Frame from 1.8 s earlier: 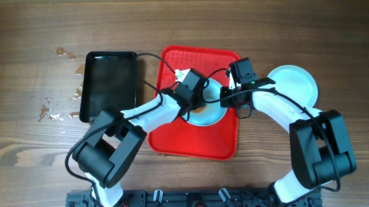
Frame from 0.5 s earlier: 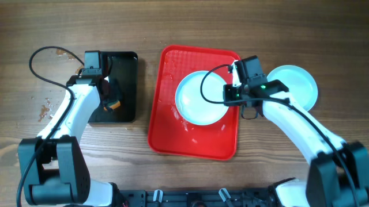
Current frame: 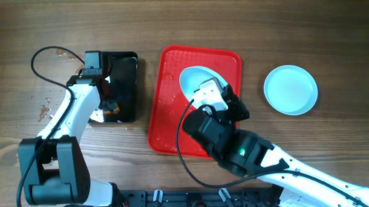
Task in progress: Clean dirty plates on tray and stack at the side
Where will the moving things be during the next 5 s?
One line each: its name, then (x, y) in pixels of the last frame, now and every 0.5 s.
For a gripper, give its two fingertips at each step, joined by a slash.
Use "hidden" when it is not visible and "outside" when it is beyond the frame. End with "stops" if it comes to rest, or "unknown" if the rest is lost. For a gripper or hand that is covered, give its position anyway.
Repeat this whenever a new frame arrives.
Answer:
light blue plate: (205, 90) (209, 86) (212, 86) (213, 90) (215, 94) (231, 95) (267, 91) (289, 88) stops
right gripper: (218, 96)/(224, 95) (220, 94)/(228, 87) (223, 94)/(231, 85) (227, 97)/(234, 92) (230, 101)/(236, 98) (243, 98)/(249, 99) (273, 85)/(277, 89) (269, 91)/(273, 95) (236, 109)/(240, 110) (237, 103)/(241, 105) (242, 92)/(269, 84)

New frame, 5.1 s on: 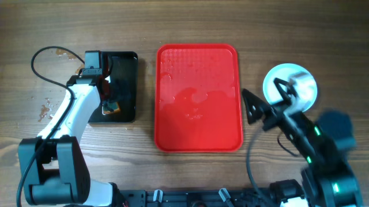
left gripper: (103, 99)/(114, 98) (103, 99)/(114, 98) (103, 99)/(114, 98) (100, 99)/(114, 98) (93, 100)/(114, 98) (85, 104)/(113, 100) (80, 108)/(114, 103) (81, 110)/(115, 105) (82, 112)/(117, 107) stops
right gripper: (243, 90)/(276, 79) (248, 107)/(283, 95) (248, 115)/(283, 104) (244, 113)/(277, 102) stops

